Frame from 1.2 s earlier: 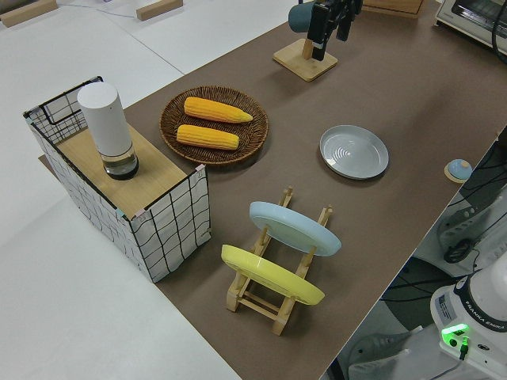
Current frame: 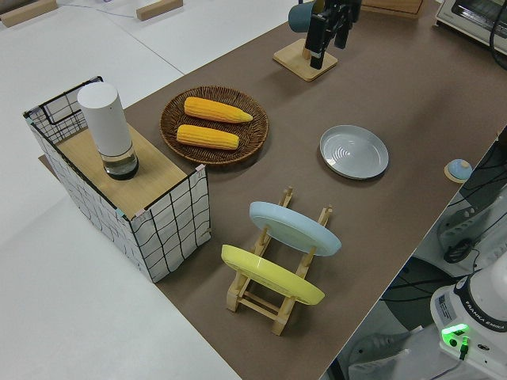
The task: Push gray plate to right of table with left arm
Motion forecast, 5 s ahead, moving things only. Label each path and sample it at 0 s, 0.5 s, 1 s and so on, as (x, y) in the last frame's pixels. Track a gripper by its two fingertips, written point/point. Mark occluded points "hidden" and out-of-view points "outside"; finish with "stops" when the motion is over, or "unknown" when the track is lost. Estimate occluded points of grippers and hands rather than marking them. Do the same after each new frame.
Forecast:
gray plate: (354, 152) (354, 152) (354, 152) (354, 152) (354, 152) (353, 153) (352, 152) (353, 149) (356, 141) (364, 126) (379, 114)
black robot gripper: (315, 68)/(339, 47) (318, 105)/(341, 84) (321, 142)/(343, 121) (324, 170)/(345, 149) (327, 180)/(347, 158) (331, 178)/(341, 166) (334, 173)/(337, 169) (336, 170)/(339, 166) (342, 162)/(345, 159) (354, 148)/(357, 145) (372, 135)/(375, 132)

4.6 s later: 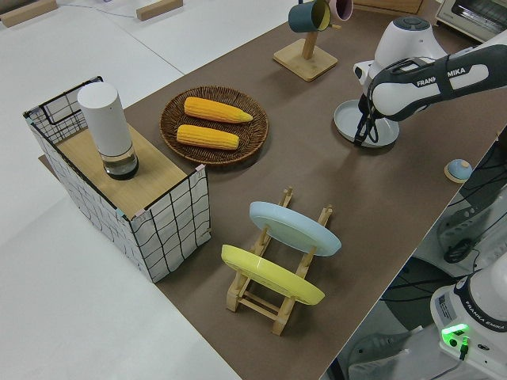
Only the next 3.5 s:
gray plate: (366, 123) (382, 111) (399, 99) (414, 88) stops
black robot gripper: (356, 145)/(360, 142) (375, 132)/(378, 129) (394, 119)/(397, 116) (412, 108)/(415, 104) (412, 106)/(419, 98) (398, 93)/(408, 81) (379, 76)/(391, 61) (359, 58)/(373, 42)

